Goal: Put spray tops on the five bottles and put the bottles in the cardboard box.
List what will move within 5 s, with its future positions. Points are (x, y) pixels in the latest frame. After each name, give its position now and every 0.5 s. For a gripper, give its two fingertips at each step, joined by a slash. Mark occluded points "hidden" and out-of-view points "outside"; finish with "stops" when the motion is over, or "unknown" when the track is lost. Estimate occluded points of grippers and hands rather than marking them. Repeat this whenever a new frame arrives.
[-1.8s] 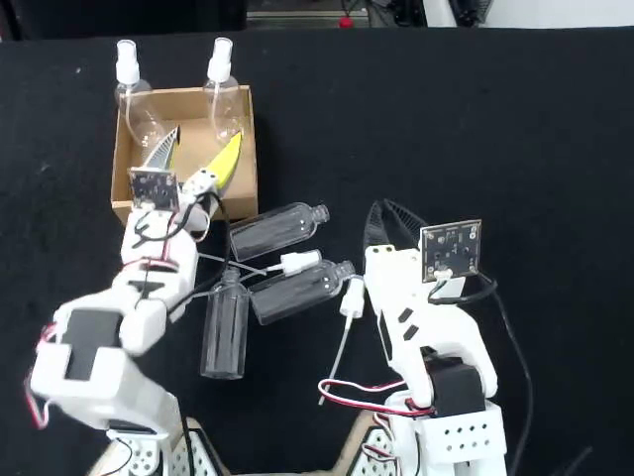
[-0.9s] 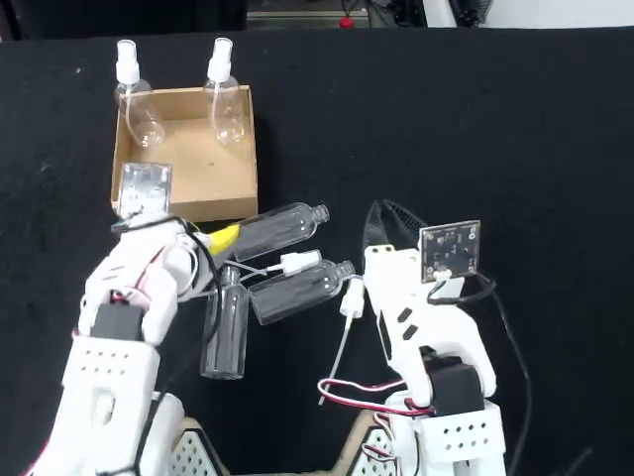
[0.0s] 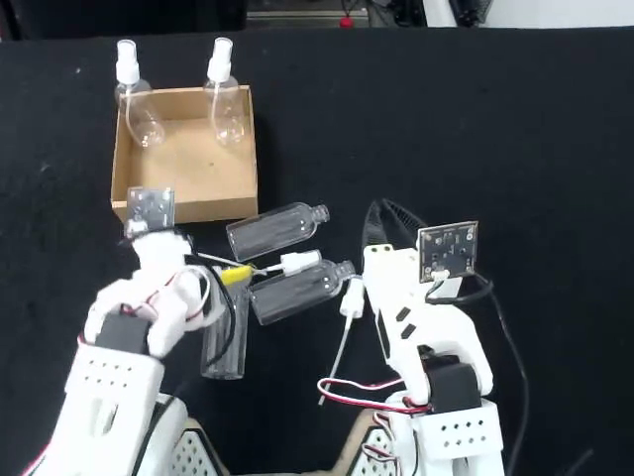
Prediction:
clear plastic bottle: (225, 326) (225, 326) (217, 326) (220, 326) (208, 323) (169, 306) (93, 306) (8, 321) (6, 317) (14, 305) (16, 300)
left gripper: (197, 260)/(254, 269) (197, 285)/(250, 295) (196, 294)/(248, 302) (200, 280)/(250, 285) (192, 278)/(236, 281) (149, 262)/(191, 260) (74, 263)/(106, 252) (0, 297)/(35, 280) (0, 310)/(26, 292) (0, 312)/(44, 297) (0, 286)/(43, 271)

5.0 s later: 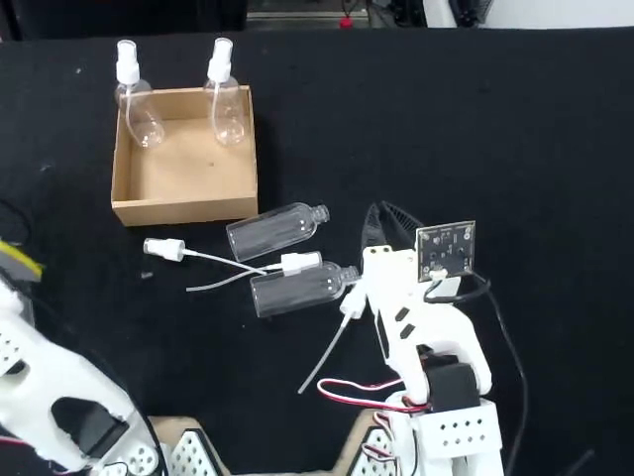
clear plastic bottle: (16, 300) (14, 300) (14, 302) (15, 302) (17, 302) (17, 302) (16, 303) (13, 296) (32, 287) (83, 297) (89, 299)
left gripper: (0, 286)/(43, 271) (0, 282)/(28, 266) (0, 307)/(28, 293) (3, 315)/(35, 300) (7, 312)/(47, 294) (9, 312)/(50, 295) (7, 316)/(44, 301) (4, 303)/(40, 288) (20, 282)/(59, 266) (67, 278)/(110, 264) (71, 281)/(114, 267)
right gripper: (373, 203)/(381, 201) (373, 203)/(381, 201) (373, 203)/(381, 201) (373, 203)/(381, 201) (373, 203)/(381, 201) (373, 203)/(381, 201) (373, 203)/(381, 201) (373, 205)/(381, 203) (373, 208)/(381, 206) (371, 208)/(378, 206) (359, 242)/(374, 236)

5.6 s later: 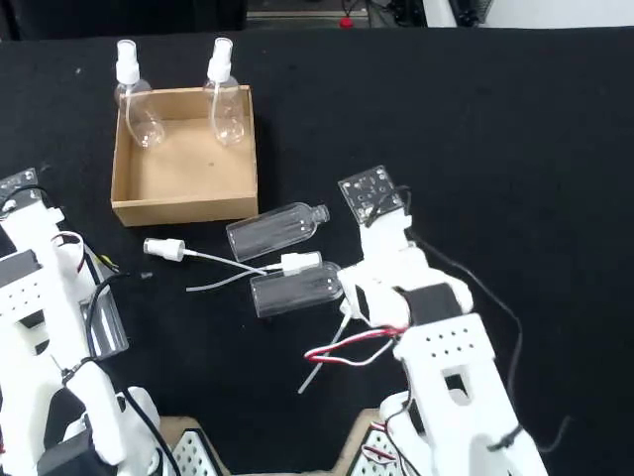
white spray top with tube: (345, 319) (345, 319) (348, 320) (353, 320) (358, 321) (370, 310) (386, 292) (403, 273) (404, 262) (404, 271) (409, 270)
right gripper: (345, 283)/(369, 273) (343, 300)/(375, 290) (343, 307)/(376, 298) (344, 307)/(374, 300) (346, 307)/(371, 302) (356, 297)/(379, 292) (371, 280)/(393, 273) (386, 263)/(407, 255) (389, 252)/(409, 244) (390, 259)/(410, 253) (396, 256)/(417, 251)

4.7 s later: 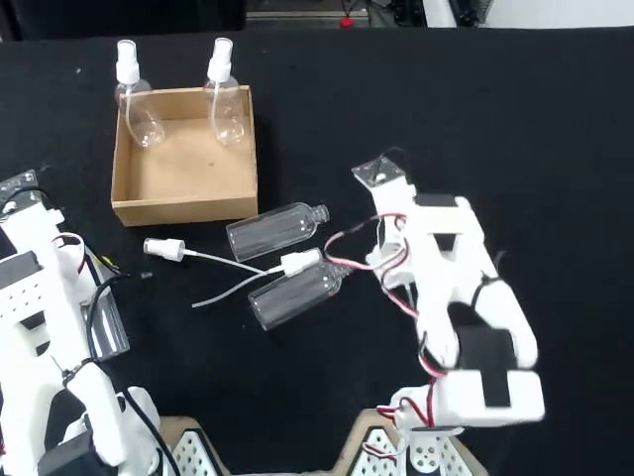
clear plastic bottle: (96, 303) (97, 305) (102, 301) (161, 256) (245, 234) (268, 231) (276, 230) (277, 230) (280, 236) stops
white spray top with tube: (406, 279) (411, 264) (419, 233) (438, 167) (424, 108) (376, 89) (322, 81) (302, 89) (310, 136) (291, 194) (287, 213)
left gripper: (76, 287)/(119, 271) (77, 288)/(119, 272) (81, 280)/(124, 267) (149, 225)/(198, 228) (244, 207)/(291, 230) (266, 203)/(314, 230) (269, 201)/(318, 228) (269, 200)/(319, 227) (270, 207)/(320, 236) stops
right gripper: (392, 266)/(413, 260) (398, 249)/(419, 245) (407, 215)/(429, 214) (425, 138)/(453, 137) (405, 87)/(440, 86) (354, 72)/(392, 66) (298, 63)/(337, 53) (278, 73)/(316, 62) (287, 124)/(324, 111) (268, 184)/(302, 164) (269, 197)/(303, 171)

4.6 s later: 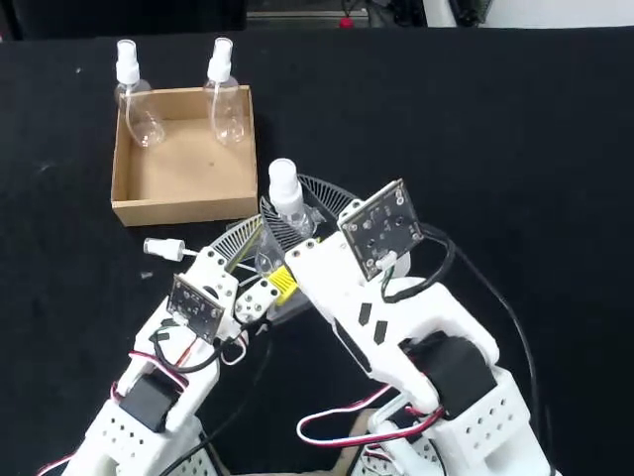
clear plastic bottle: (279, 239) (279, 240) (279, 240) (277, 241) (249, 229) (177, 174) (176, 149) (198, 131) (215, 128) (223, 133) (226, 137)
white spray top with tube: (286, 205) (287, 215) (287, 221) (285, 221) (256, 209) (162, 158) (160, 129) (189, 103) (210, 99) (219, 108) (223, 112)
left gripper: (268, 212)/(320, 239) (268, 212)/(319, 238) (269, 211)/(319, 238) (268, 211)/(317, 237) (238, 201)/(290, 220) (145, 156)/(207, 155) (142, 130)/(205, 126) (173, 109)/(227, 108) (194, 107)/(242, 107) (203, 114)/(248, 114) (207, 118)/(252, 119)
right gripper: (263, 196)/(296, 175) (271, 197)/(304, 170) (324, 191)/(352, 171) (417, 192)/(433, 189) (401, 242)/(410, 240) (379, 245)/(388, 243) stops

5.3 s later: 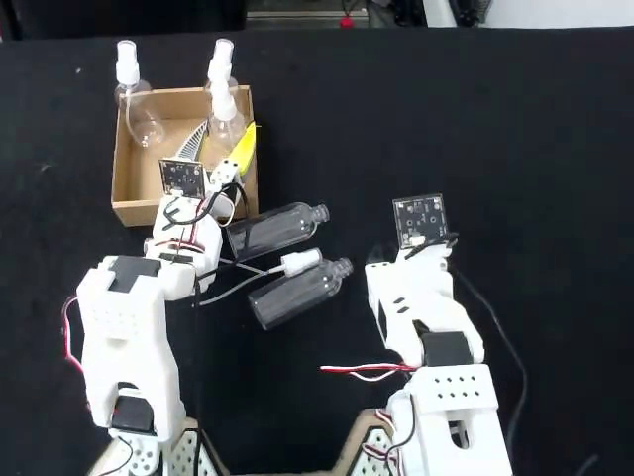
left gripper: (208, 119)/(255, 122) (209, 118)/(257, 121) (209, 118)/(257, 121) (209, 118)/(257, 121) (209, 118)/(259, 122) (209, 118)/(264, 123) (204, 120)/(261, 126) (196, 124)/(255, 128) (188, 127)/(248, 131) (153, 153)/(216, 152) (142, 164)/(207, 163)

